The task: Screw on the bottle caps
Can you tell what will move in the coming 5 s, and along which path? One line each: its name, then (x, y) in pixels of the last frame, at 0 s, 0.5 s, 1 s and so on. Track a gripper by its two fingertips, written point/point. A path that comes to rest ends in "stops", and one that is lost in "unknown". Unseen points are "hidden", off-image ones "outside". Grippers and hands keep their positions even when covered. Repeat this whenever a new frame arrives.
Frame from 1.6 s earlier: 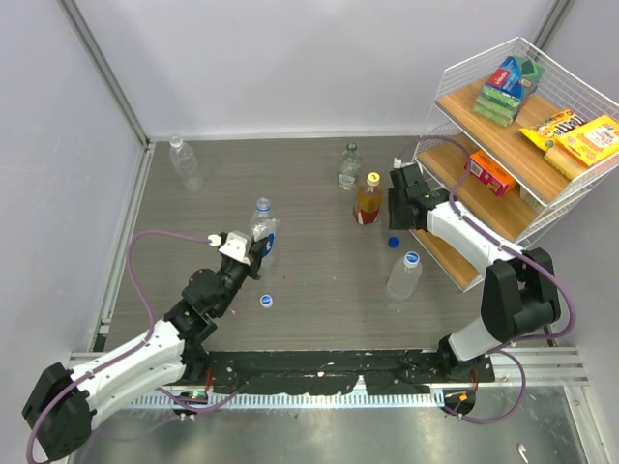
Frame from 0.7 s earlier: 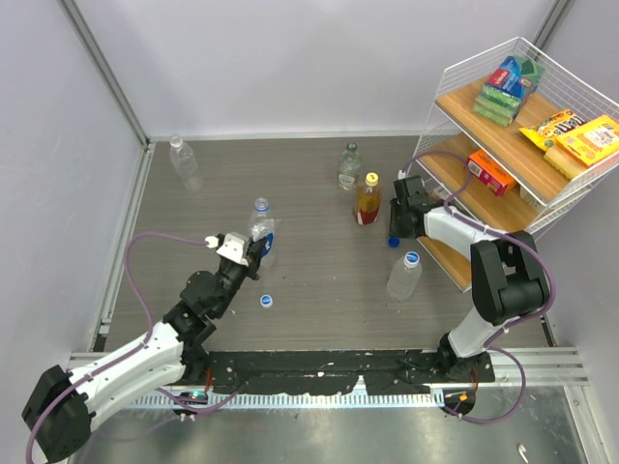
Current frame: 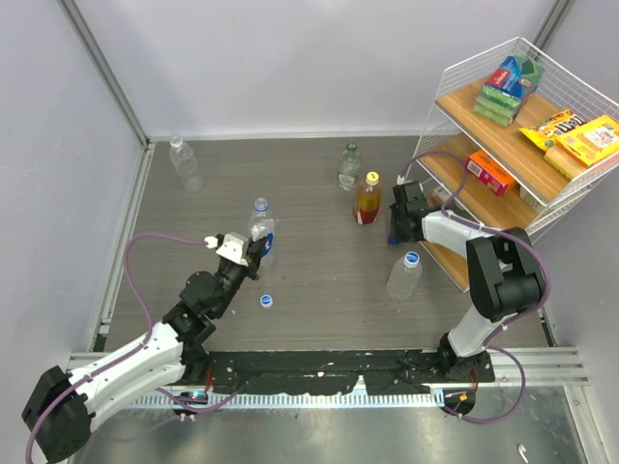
blue bottle cap: (393, 241) (388, 234) (380, 229) hidden hidden hidden hidden hidden hidden hidden hidden
clear bottle with blue label: (261, 235) (260, 234) (258, 234) (233, 228) (216, 226) (213, 227) stops
robot's left gripper: (260, 235)/(263, 236) (260, 235)/(263, 236) (258, 234)/(260, 235) (235, 229)/(238, 229) (217, 227)/(220, 227) stops
robot's right gripper: (396, 239)/(401, 239) (398, 240)/(398, 240) (388, 226)/(388, 226) (341, 242)/(341, 242) (359, 243)/(359, 243) (366, 244)/(366, 244) (343, 250)/(345, 246) (324, 258)/(336, 248) (350, 270)/(358, 267) (350, 269)/(350, 269) (310, 274)/(310, 274)

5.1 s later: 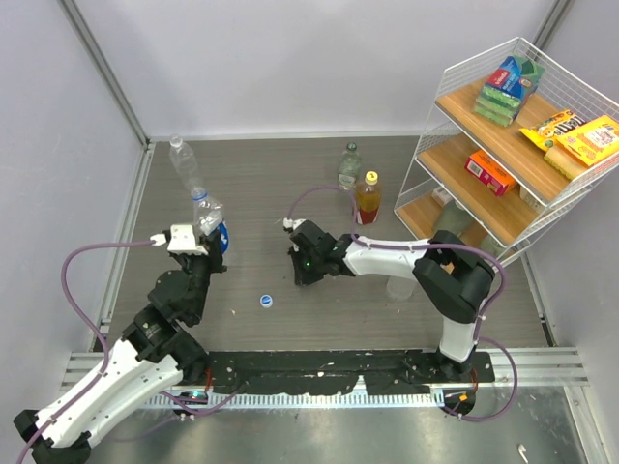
blue bottle cap: hidden (283, 290) (283, 290) (283, 290) (280, 289) hidden hidden (290, 281) (287, 296) (297, 300) hidden
robot's right gripper: (298, 281)/(298, 281) (285, 287)/(288, 285) (288, 287)/(296, 283) (300, 281)/(304, 279) (298, 285)/(308, 279) (276, 296)/(286, 280) (279, 287)/(284, 280) (286, 281)/(292, 278) (281, 288)/(291, 284) (292, 284)/(300, 281) (292, 314)/(297, 305)

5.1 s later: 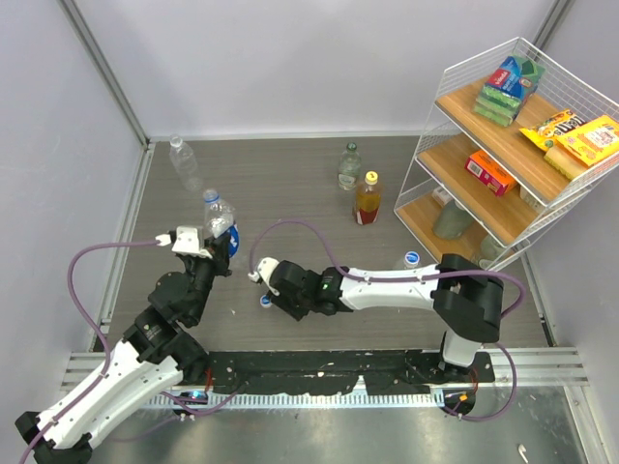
blue bottle cap: hidden hidden hidden (253, 332) (258, 332) (269, 324) (276, 315) hidden hidden hidden hidden
robot's right gripper: (289, 308)/(294, 299) (293, 305)/(296, 298) (292, 306)/(292, 306) (260, 324)/(260, 324) (258, 330)/(258, 330) (265, 321)/(265, 321) (273, 313)/(273, 313) (269, 304)/(269, 304) (266, 322)/(276, 309) (277, 323)/(285, 307) (273, 317)/(277, 310)

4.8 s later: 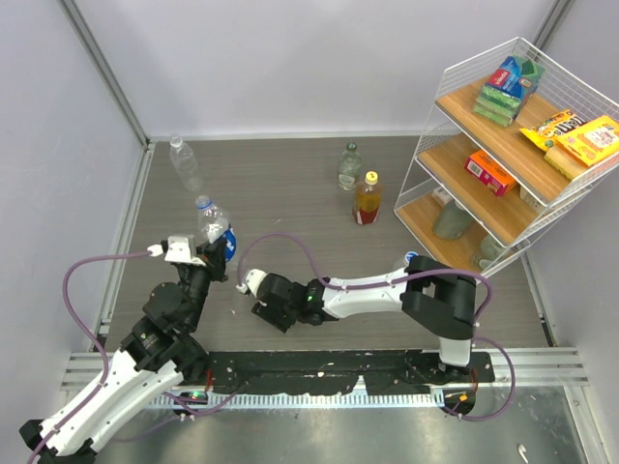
blue bottle cap: hidden hidden (286, 269) (293, 235) (295, 212) (293, 213) (295, 214) (298, 219) (302, 225) (303, 223) (301, 213)
clear bottle with blue label: (219, 237) (248, 242) (274, 250) (292, 265) (305, 274) (304, 271) (303, 269) (298, 263) (292, 254) (292, 255) (300, 267)
robot's left gripper: (220, 237)/(223, 237) (231, 239)/(234, 239) (274, 257)/(276, 259) (297, 282)/(298, 285) (300, 271)/(301, 273) (302, 270)/(303, 272) (300, 268)/(301, 271) (296, 262)/(297, 264) (284, 250)/(285, 252) (286, 253)/(287, 254) (298, 268)/(299, 271)
robot's right gripper: (275, 321)/(283, 306) (280, 321)/(285, 314) (290, 271)/(296, 266) (305, 217)/(312, 212) (291, 216)/(297, 210) (286, 220)/(293, 213) (287, 221)/(294, 214) (292, 222)/(298, 215) (299, 230)/(306, 223) (299, 231)/(306, 224) (299, 211)/(308, 204)

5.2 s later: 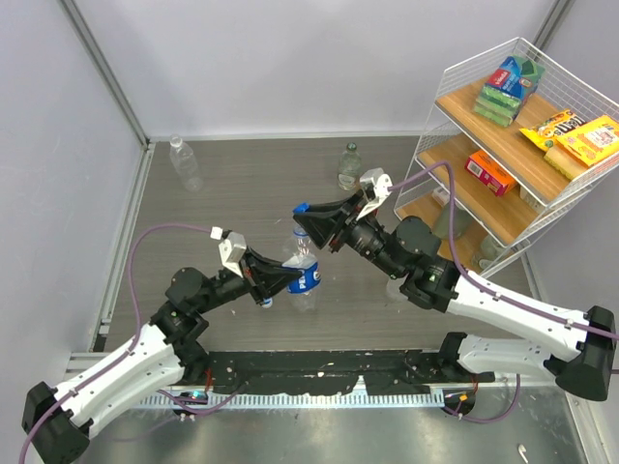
blue bottle cap: (301, 209) (302, 215) (307, 218) (315, 218) (324, 229) (331, 239) (327, 240) (330, 238) (327, 240) (324, 242) (323, 247)
robot's left gripper: (299, 268)/(300, 270) (293, 260)/(295, 262) (293, 262)/(294, 264) (297, 282)/(298, 285) (305, 272)/(306, 275) (308, 272)/(308, 275) (307, 270)/(308, 274) (306, 268)/(307, 271) (307, 269)/(307, 272) (309, 271)/(310, 274) (310, 274)/(310, 277)
robot's right gripper: (296, 214)/(304, 207) (297, 221)/(305, 214) (296, 228)/(304, 221) (311, 226)/(319, 219) (322, 255)/(328, 246) (329, 248)/(336, 239) (324, 249)/(330, 240) (327, 247)/(333, 239) (323, 251)/(329, 243) (321, 252)/(327, 243) (318, 257)/(324, 247)

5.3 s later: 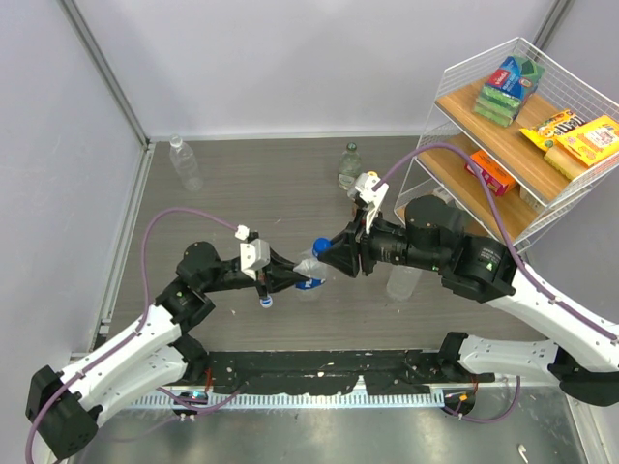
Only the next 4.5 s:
blue bottle cap: (322, 246) (332, 282) (346, 357) (377, 323) (384, 314) (384, 314) (384, 314) (384, 314) hidden hidden
clear bottle with blue label: (311, 273) (311, 267) (310, 259) (282, 241) (271, 238) (267, 240) (268, 242) (269, 244) stops
clear bottle with blue-and-white cap: (404, 276) (404, 276) (404, 276) (404, 276) hidden hidden hidden (415, 262) (413, 264) (411, 267)
robot's left gripper: (309, 272)/(310, 275) (310, 265)/(310, 268) (307, 257)/(308, 260) (278, 237)/(280, 238) (265, 239)/(268, 240) (266, 242)/(268, 243) (267, 244)/(269, 246) stops
robot's right gripper: (318, 257)/(325, 246) (315, 265)/(323, 252) (316, 260)/(327, 245) (329, 253)/(355, 235) (345, 286)/(368, 280) (362, 308)/(380, 306) (376, 317)/(394, 316) (379, 311)/(395, 312) stops

